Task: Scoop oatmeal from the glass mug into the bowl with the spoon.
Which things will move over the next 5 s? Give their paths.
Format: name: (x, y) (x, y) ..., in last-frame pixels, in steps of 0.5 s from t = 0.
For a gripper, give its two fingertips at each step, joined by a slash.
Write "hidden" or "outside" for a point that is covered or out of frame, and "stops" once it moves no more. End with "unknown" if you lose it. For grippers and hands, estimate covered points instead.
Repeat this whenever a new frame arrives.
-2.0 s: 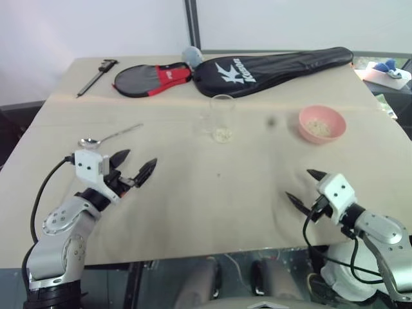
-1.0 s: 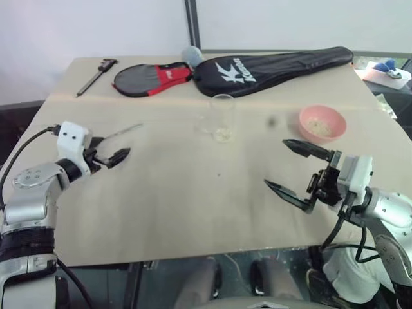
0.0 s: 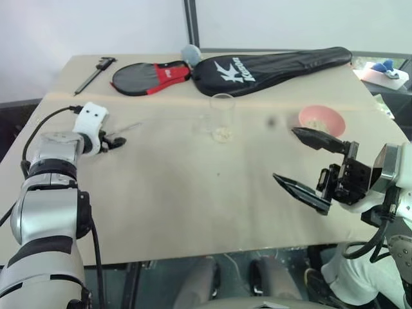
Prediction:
metal spoon: (107, 137) (107, 137) (108, 135) (109, 137) (109, 137) (109, 135) (98, 144) (95, 163) (98, 183) (104, 187) (106, 186)
left gripper: (105, 132)/(126, 140) (108, 138)/(118, 142) (92, 135)/(98, 136) (94, 142)/(98, 145) (103, 169)/(108, 171) (100, 127)/(106, 130) (94, 137)/(99, 140) (88, 155)/(97, 162) (88, 172)/(101, 183) (103, 174)/(117, 188) (111, 174)/(120, 183)
right gripper: (292, 129)/(273, 174) (293, 131)/(272, 174) (282, 124)/(263, 168) (286, 131)/(267, 172) (279, 124)/(261, 167) (279, 128)/(260, 168) (285, 130)/(264, 170) (284, 130)/(263, 170) (281, 133)/(261, 173) (284, 153)/(270, 198) (286, 160)/(275, 203)

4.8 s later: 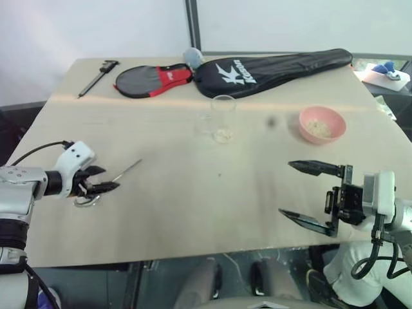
metal spoon: (104, 187) (107, 185) (149, 107) (182, 80) (205, 88) (239, 78) (271, 72) (290, 73) (288, 79) (268, 86) (247, 93)
glass mug: (221, 120) (221, 120) (220, 119) (217, 118) (214, 118) (214, 118) (215, 118) (216, 118) (216, 118) (219, 113) (222, 108)
left gripper: (106, 170)/(120, 184) (118, 179)/(120, 182) (155, 103)/(157, 107) (186, 77)/(188, 82) (209, 85)/(210, 90) (178, 107)/(188, 116) (170, 122)/(186, 130) (186, 121)/(203, 125) (191, 115)/(203, 118) (195, 106)/(203, 108) (199, 96)/(204, 97)
right gripper: (288, 163)/(279, 209) (285, 154)/(270, 194) (256, 92)/(234, 110) (231, 67)/(213, 73) (209, 68)/(205, 71) (248, 59)/(245, 62) (285, 53)/(281, 57) (306, 55)/(302, 59) (300, 64)/(297, 67) (273, 72)/(270, 76) (246, 81)/(243, 84)

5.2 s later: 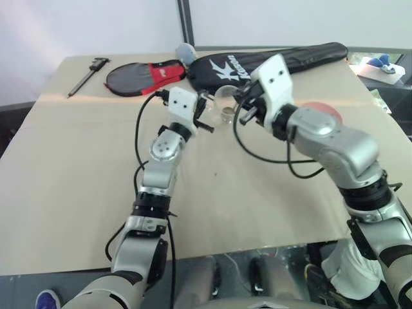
metal spoon: (241, 100) (238, 103) (240, 95) (260, 89) (287, 84) (313, 88) (333, 89) (346, 90) (348, 99) (342, 94) (336, 52)
glass mug: (225, 108) (225, 111) (225, 101) (232, 102) (246, 106) (264, 108) (276, 110) (274, 109) (264, 103) (257, 94) (252, 108)
left gripper: (203, 95)/(207, 96) (202, 97)/(205, 98) (200, 91)/(204, 92) (212, 90)/(216, 92) (232, 89)/(236, 92) (254, 88)/(257, 91) (269, 87)/(272, 90) (266, 86)/(269, 89) (254, 82)/(257, 85) (245, 78)/(249, 80) (234, 91)/(238, 93)
right gripper: (236, 92)/(233, 95) (225, 100)/(221, 103) (242, 83)/(240, 86) (266, 76)/(264, 80) (295, 73)/(294, 77) (320, 78)/(319, 81) (343, 79)/(342, 83) (359, 78)/(357, 82) (360, 85)/(359, 89) (334, 79)/(332, 82) (349, 32)/(346, 36)

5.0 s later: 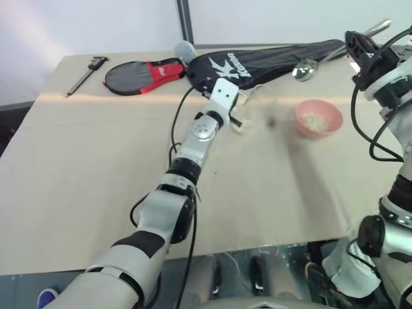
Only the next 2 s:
metal spoon: (336, 52) (287, 75) (237, 115) (204, 122) (202, 122)
glass mug: (252, 108) (255, 102) (229, 115) (196, 125) (194, 126)
left gripper: (234, 91)/(238, 93) (232, 88)/(237, 90) (207, 104)/(212, 104) (176, 117)/(180, 118) (159, 129)/(185, 131)
right gripper: (349, 32)/(346, 36) (297, 56)/(294, 60) (259, 95)/(237, 103) (274, 148)/(257, 176) (281, 153)/(265, 182)

